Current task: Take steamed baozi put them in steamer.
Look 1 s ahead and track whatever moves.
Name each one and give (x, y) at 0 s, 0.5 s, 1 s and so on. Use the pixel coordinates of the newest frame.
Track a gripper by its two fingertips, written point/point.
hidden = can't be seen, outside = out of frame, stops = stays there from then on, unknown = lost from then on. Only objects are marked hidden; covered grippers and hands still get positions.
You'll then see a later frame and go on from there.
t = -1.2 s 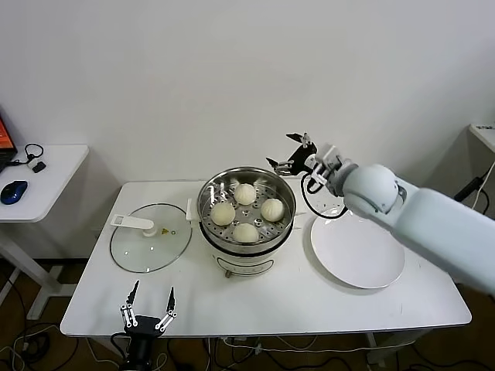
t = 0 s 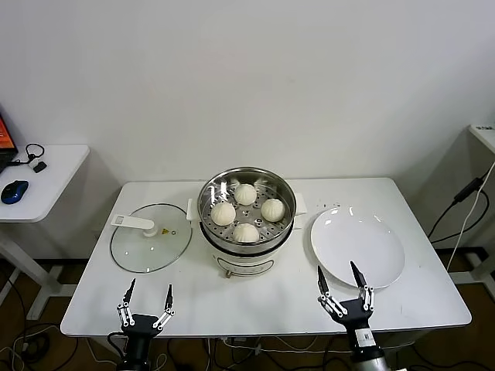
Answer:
robot's right gripper: (355, 259)/(323, 262) (350, 286)/(318, 290) (347, 295)/(315, 298)

